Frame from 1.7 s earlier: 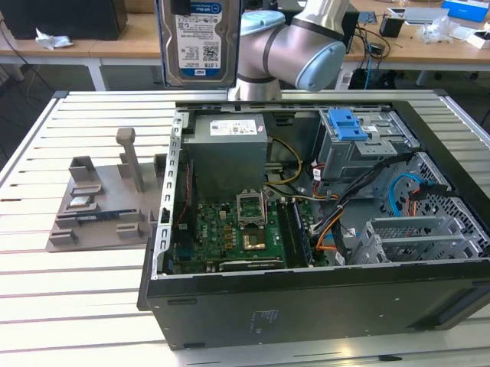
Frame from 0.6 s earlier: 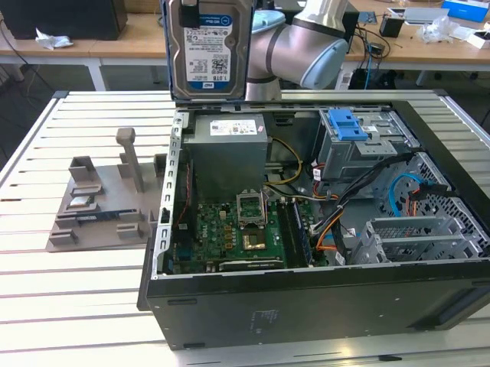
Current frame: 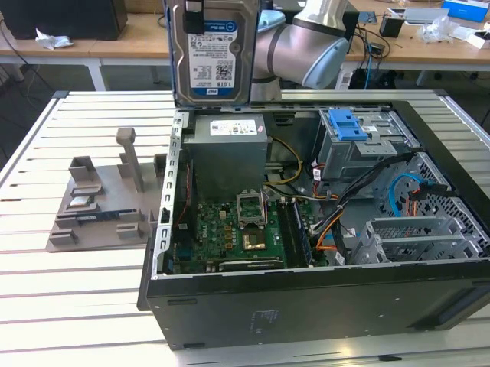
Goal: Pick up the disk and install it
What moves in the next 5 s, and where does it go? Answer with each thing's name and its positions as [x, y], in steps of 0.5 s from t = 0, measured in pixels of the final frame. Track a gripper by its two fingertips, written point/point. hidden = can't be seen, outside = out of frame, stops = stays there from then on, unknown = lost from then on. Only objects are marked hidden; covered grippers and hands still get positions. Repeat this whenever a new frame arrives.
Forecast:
hard disk in blue caddy: [213, 50] [219, 54] [230, 57] [243, 60] [254, 63] [264, 65] [274, 68] [278, 71] [280, 74] [283, 77] [286, 80]
gripper: [193, 26]/[193, 34] [197, 29]/[197, 38] [209, 33]/[210, 42] [222, 34]/[224, 43] [235, 35]/[238, 45] [247, 37]/[250, 46] [254, 44]/[257, 54] [257, 50]/[261, 61] [260, 52]/[264, 64] [262, 56]/[266, 68] [263, 58]/[267, 70]

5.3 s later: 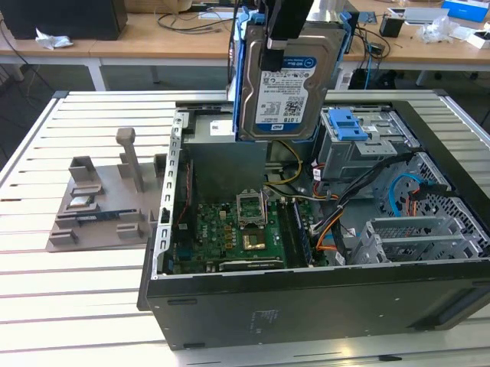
hard disk in blue caddy: [287, 82] [294, 82] [295, 83] [296, 86] [297, 91] [298, 98] [300, 105] [302, 111] [303, 118] [305, 125] [308, 132]
gripper: [263, 58]/[267, 70] [269, 59]/[273, 71] [269, 59]/[273, 71] [270, 63]/[275, 76] [271, 68]/[276, 81] [272, 72]/[277, 85] [273, 75]/[278, 89] [274, 79]/[279, 93] [275, 84]/[280, 99] [280, 107]/[286, 125] [281, 109]/[287, 127]

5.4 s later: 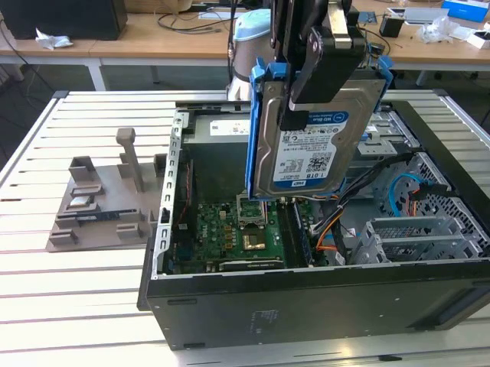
hard disk in blue caddy: [309, 138] [330, 138] [351, 139] [372, 140] [394, 141] [408, 141] [422, 142] [429, 145] [435, 148] [440, 151] [447, 163]
gripper: [281, 109]/[287, 127] [298, 112]/[306, 130] [320, 113]/[329, 131] [345, 113]/[355, 131] [366, 113]/[377, 131] [379, 113]/[392, 131] [397, 114]/[410, 132] [404, 117]/[418, 135] [411, 121]/[424, 139] [421, 125]/[435, 143] [427, 138]/[440, 156]

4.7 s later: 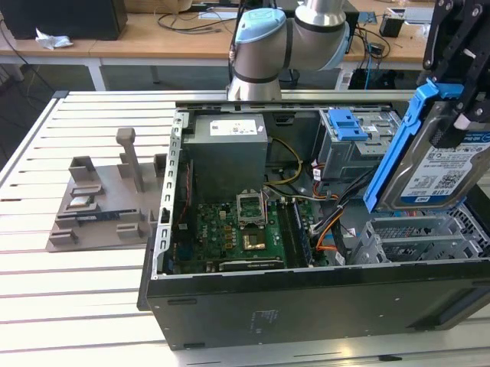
hard disk in blue caddy: [443, 152] [449, 165] [452, 171] [452, 175] [452, 176] [451, 177] [450, 178] [449, 179] [448, 180] [446, 182] [442, 187]
gripper: [424, 128]/[438, 146] [430, 141]/[444, 159] [434, 145]/[448, 164] [434, 150]/[448, 169] [435, 151]/[449, 170] [435, 151]/[449, 170] [435, 151]/[449, 170] [433, 154]/[447, 172] [432, 154]/[445, 173] [431, 156]/[444, 175] [428, 161]/[440, 179]

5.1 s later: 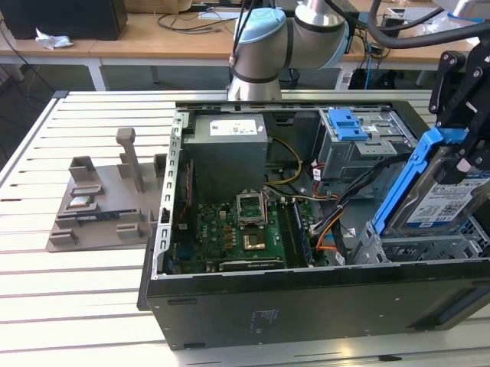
hard disk in blue caddy: [441, 188] [437, 193] [433, 198] [430, 203] [428, 206] [417, 223] [401, 251] stops
gripper: [427, 162]/[439, 180] [423, 168]/[435, 186] [419, 174]/[431, 192] [417, 178]/[428, 196] [415, 181]/[426, 199] [415, 181]/[426, 199] [413, 178]/[427, 201] [416, 185]/[423, 196] [419, 190]/[420, 190] [419, 190]/[420, 191] [428, 189]/[428, 189]

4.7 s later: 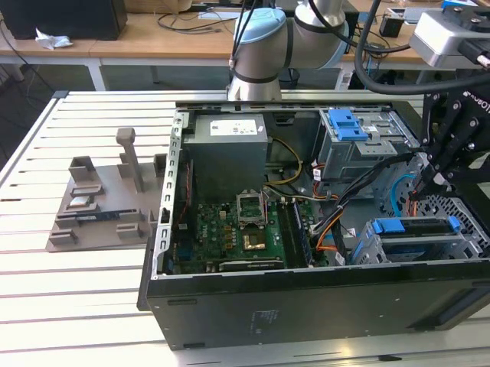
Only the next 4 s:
gripper: [420, 190]/[420, 191] [433, 188]/[434, 188] [446, 186]/[446, 186] [452, 188]/[452, 188] [450, 191]/[451, 191] [450, 191]/[450, 191] [447, 186]/[454, 196] [443, 179]/[459, 203] [436, 176]/[452, 198]

